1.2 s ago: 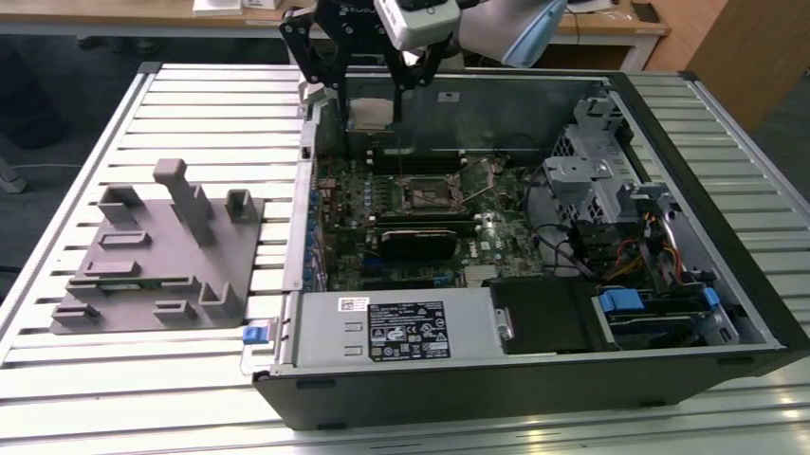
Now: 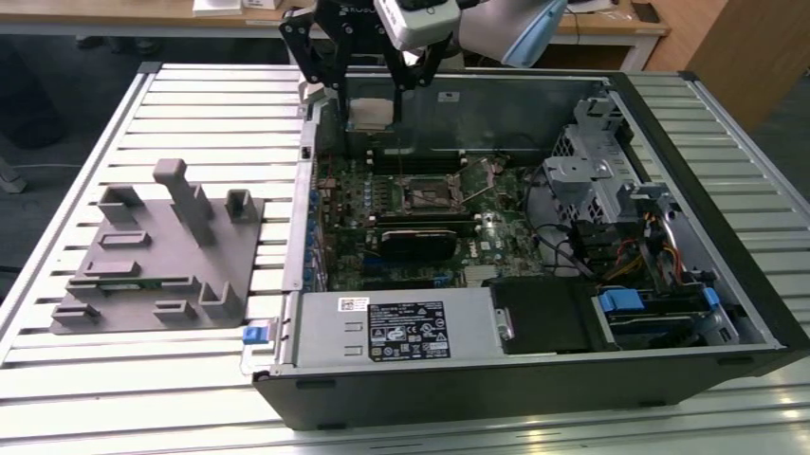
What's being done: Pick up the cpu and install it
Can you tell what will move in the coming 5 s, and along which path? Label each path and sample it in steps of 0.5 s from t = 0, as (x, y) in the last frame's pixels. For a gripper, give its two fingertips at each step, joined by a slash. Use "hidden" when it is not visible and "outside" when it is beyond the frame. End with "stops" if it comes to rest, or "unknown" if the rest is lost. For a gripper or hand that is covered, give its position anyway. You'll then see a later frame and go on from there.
gripper: (394, 125)/(350, 124) (394, 126)/(350, 124) (395, 128)/(351, 124) (395, 129)/(352, 123) (395, 131)/(353, 123) (395, 133)/(354, 123) (394, 135)/(355, 123) (394, 138)/(357, 123) stops

